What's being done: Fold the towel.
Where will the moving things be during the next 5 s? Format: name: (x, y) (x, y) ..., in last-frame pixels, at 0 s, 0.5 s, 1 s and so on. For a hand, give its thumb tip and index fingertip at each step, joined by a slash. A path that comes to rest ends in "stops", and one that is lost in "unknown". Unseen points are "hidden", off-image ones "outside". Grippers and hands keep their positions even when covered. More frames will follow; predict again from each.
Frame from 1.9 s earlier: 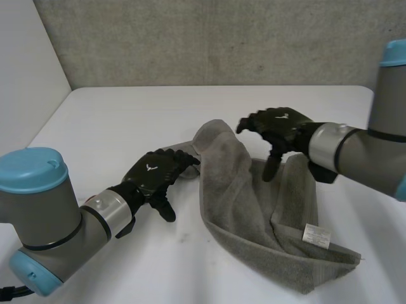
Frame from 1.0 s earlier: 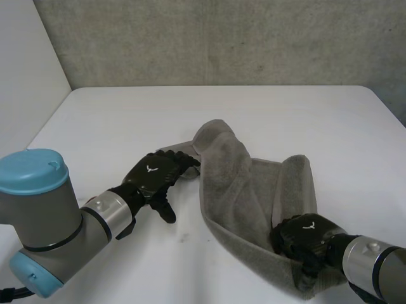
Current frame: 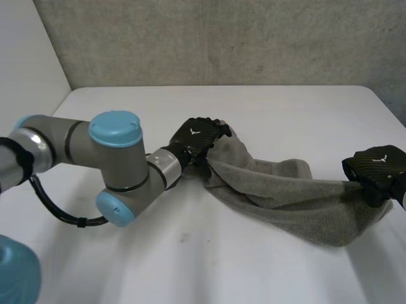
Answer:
gray towel: (282, 189) (269, 148) (256, 106) (240, 77) (223, 52) (215, 85) (214, 158) (215, 158) (216, 159) (217, 160) (213, 160)
left hand: (207, 177)/(230, 134) (181, 121)/(200, 82) (155, 65)/(171, 31) outside outside outside (129, 193)/(145, 170) (125, 196)/(141, 170) (121, 200)/(136, 170) (117, 203)/(131, 170) (110, 185)/(122, 161)
right hand: (374, 204)/(351, 179) (383, 142)/(361, 113) (393, 80)/(371, 47) outside outside outside (307, 193)/(286, 170) (314, 191)/(295, 169) (321, 190)/(305, 168) (329, 188)/(314, 168) (319, 198)/(307, 179)

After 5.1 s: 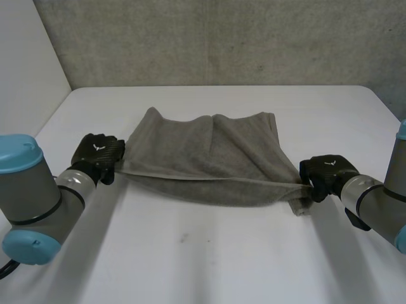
gray towel: (213, 160) (201, 160) (196, 160) (207, 156) (219, 160) (222, 192) (219, 87) (208, 137) (207, 153) stops
left hand: (108, 182)/(120, 159) (76, 166)/(86, 145) (64, 164)/(74, 142) (52, 173)/(67, 147) (51, 181)/(70, 153) (95, 177)/(110, 156) (84, 58)/(93, 36) (102, 162)/(116, 142) (95, 185)/(111, 164) (94, 180)/(110, 159) (93, 179)/(109, 158)
right hand: (317, 199)/(305, 181) (297, 207)/(287, 187) (286, 209)/(276, 190) (342, 169)/(326, 145) (387, 133)/(367, 106) (332, 154)/(315, 134) outside (317, 154)/(302, 136) (315, 194)/(297, 170) (318, 205)/(300, 173) (307, 191)/(297, 175)

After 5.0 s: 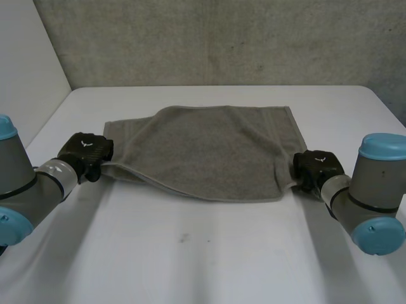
gray towel: (207, 153) (213, 144) (230, 179) (229, 174) (229, 169) (228, 167) (228, 167) (261, 170) (249, 172) (237, 173) (225, 174)
left hand: (93, 179)/(109, 158) (88, 186)/(103, 163) (72, 208)/(96, 182) (92, 186)/(112, 153) (111, 164)/(128, 123) (112, 166)/(129, 113) (121, 192)/(136, 134) (119, 193)/(134, 136) (120, 194)/(136, 136) (122, 195)/(138, 137) (123, 196)/(140, 137)
right hand: (307, 191)/(297, 175) (360, 153)/(348, 130) (395, 193)/(365, 169) (371, 164)/(348, 134) (348, 135)/(331, 99) (354, 158)/(337, 113) (351, 188)/(336, 172) (404, 175)/(395, 156) (369, 180)/(358, 159) (335, 185)/(321, 162) (300, 189)/(284, 165)

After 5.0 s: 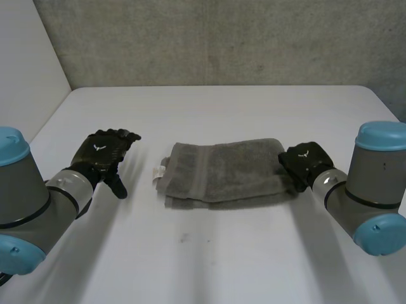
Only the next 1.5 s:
gray towel: (225, 174) (213, 174) (201, 174) (193, 174)
left hand: (123, 196)/(140, 137) (123, 185)/(137, 125) (122, 174)/(135, 113) (122, 168)/(134, 106)
right hand: (300, 189)/(284, 165) (249, 187)/(232, 164) (197, 185)/(181, 163) (166, 184)/(150, 162)

